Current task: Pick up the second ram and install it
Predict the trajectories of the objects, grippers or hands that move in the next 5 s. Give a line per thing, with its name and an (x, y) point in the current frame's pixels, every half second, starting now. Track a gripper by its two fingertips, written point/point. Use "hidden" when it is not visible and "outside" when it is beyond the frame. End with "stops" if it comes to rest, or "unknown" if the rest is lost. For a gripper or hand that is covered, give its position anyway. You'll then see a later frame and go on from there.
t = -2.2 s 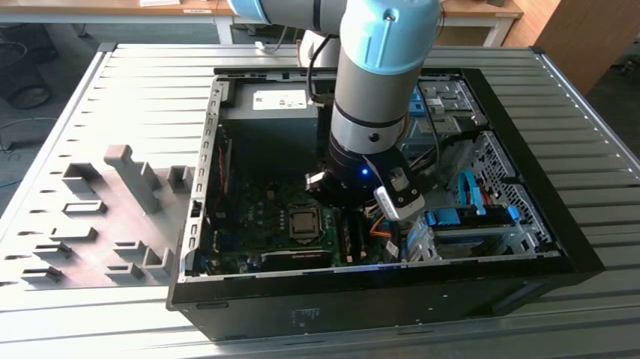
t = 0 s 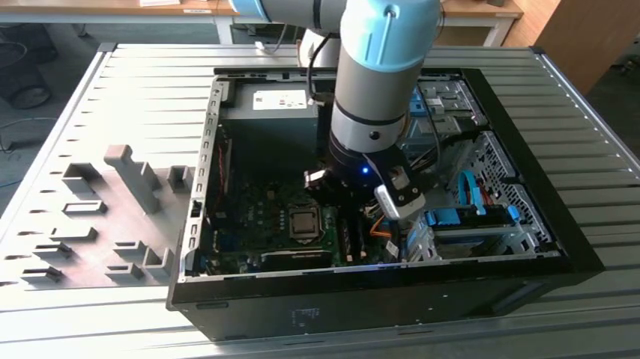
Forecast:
gripper: (355, 216)/(344, 216) (357, 207)/(345, 208) (353, 198)/(351, 198) stops

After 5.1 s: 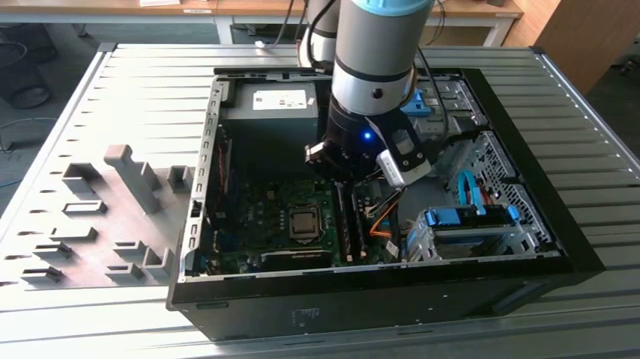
gripper: (350, 194)/(350, 194) (350, 195)/(349, 195) (349, 192)/(348, 192) (347, 187)/(346, 188) (346, 185)/(345, 186) (346, 186)/(345, 186) (346, 187)/(345, 187) (346, 184)/(346, 184) (347, 190)/(346, 190) (348, 200)/(348, 200) (350, 211)/(349, 211)

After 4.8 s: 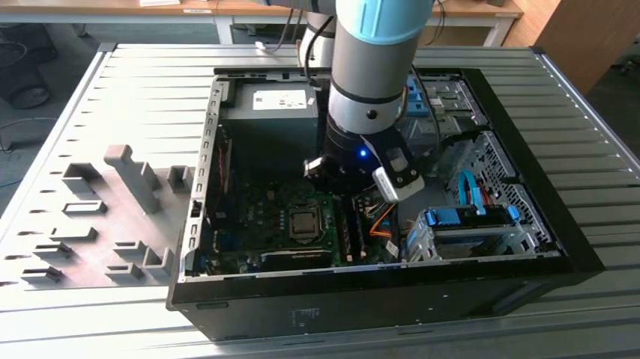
gripper: (349, 206)/(348, 206) (351, 218)/(350, 218) (351, 225)/(351, 225) (351, 227)/(351, 227) (351, 227)/(351, 227) (352, 224)/(352, 224) (351, 215)/(350, 215) (349, 204)/(348, 204) (350, 199)/(349, 199) (351, 190)/(350, 190) (351, 187)/(351, 187)

